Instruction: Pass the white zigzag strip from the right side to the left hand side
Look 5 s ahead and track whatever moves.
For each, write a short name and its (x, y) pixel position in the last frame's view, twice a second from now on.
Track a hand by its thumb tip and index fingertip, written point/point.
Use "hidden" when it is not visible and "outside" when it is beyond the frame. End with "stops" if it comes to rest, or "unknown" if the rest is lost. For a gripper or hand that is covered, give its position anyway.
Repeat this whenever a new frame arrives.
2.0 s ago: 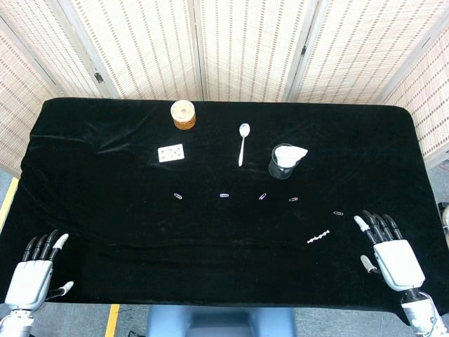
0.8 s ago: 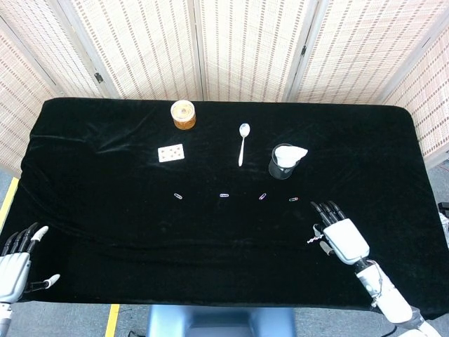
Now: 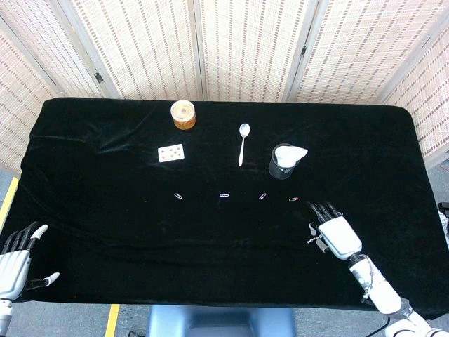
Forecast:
white zigzag strip: (319, 237) (317, 237) (319, 237) (320, 230) (314, 213) (296, 202) (285, 199) (281, 201) (245, 202) (224, 199) (219, 201)
left hand: (58, 273)/(46, 225) (57, 272)/(45, 225) (56, 272)/(43, 224) (56, 271)/(42, 223) (52, 269)/(38, 222) (46, 267)/(29, 220) (42, 266)/(22, 220) (40, 266)/(20, 220) (35, 267)/(13, 221) (28, 270)/(4, 224) (23, 270)/(0, 224)
right hand: (317, 240)/(313, 233) (316, 240)/(311, 234) (315, 240)/(311, 236) (315, 235)/(313, 230) (308, 217)/(306, 212) (290, 205)/(289, 201) (279, 204)/(277, 199) (275, 205)/(273, 201) (239, 207)/(237, 203) (218, 203)/(216, 199) (215, 206)/(212, 202)

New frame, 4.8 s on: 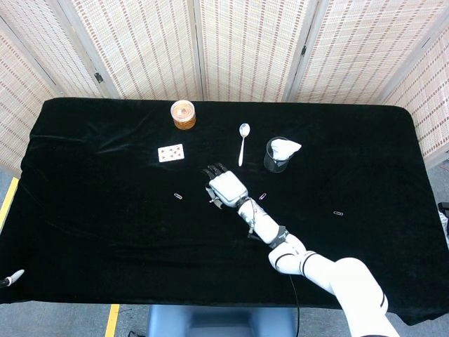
white zigzag strip: (220, 197) (218, 208) (215, 215) (213, 221) stops
left hand: (23, 270)/(0, 225) (22, 269)/(0, 224) (21, 270)/(0, 224) (21, 270)/(0, 225) (31, 271)/(8, 224) (72, 267)/(60, 223) (144, 253)/(140, 229) (192, 237)/(191, 222) (207, 230)/(207, 218) (209, 227)/(209, 216) (209, 226)/(208, 218)
right hand: (215, 201)/(213, 197) (213, 213)/(211, 209) (212, 222)/(198, 210) (215, 228)/(192, 207) (259, 225)/(239, 195) (373, 240)/(376, 202) (403, 243)/(417, 205) (438, 246)/(444, 208) (448, 248)/(448, 210) stops

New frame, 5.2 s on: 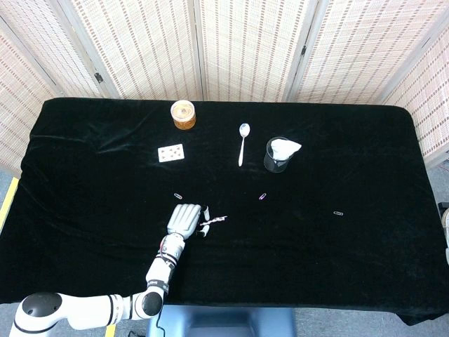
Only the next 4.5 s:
white zigzag strip: (213, 221) (212, 221) (209, 219) (202, 210) (181, 194) (178, 195) (177, 196) (176, 194) (154, 204) (147, 214)
red paper clip: (219, 220) (219, 220) (216, 218) (209, 208) (187, 192) (184, 193) (183, 194) (183, 192) (161, 201) (155, 214)
pale purple paper clip: (222, 218) (222, 218) (220, 216) (212, 206) (190, 190) (187, 191) (186, 192) (185, 190) (164, 199) (158, 213)
white paper clip: (178, 196) (178, 196) (178, 196) (178, 196) (178, 196) (178, 196) (178, 195) (177, 193) (155, 203) (150, 214)
left hand: (208, 225)/(208, 219) (207, 224)/(206, 221) (205, 223)/(204, 219) (198, 214)/(196, 210) (177, 198)/(175, 195) (174, 199)/(172, 196) (173, 200)/(171, 196) (172, 198)/(170, 195) (151, 209)/(148, 205) (140, 221)/(135, 199)
right hand: (447, 249)/(448, 211) (445, 249)/(448, 211) (444, 249)/(448, 210) (442, 248)/(448, 210) (439, 246)/(448, 208) (437, 246)/(448, 207) (435, 246)/(448, 207) (434, 246)/(448, 207) (426, 246)/(443, 207) (416, 246)/(432, 205)

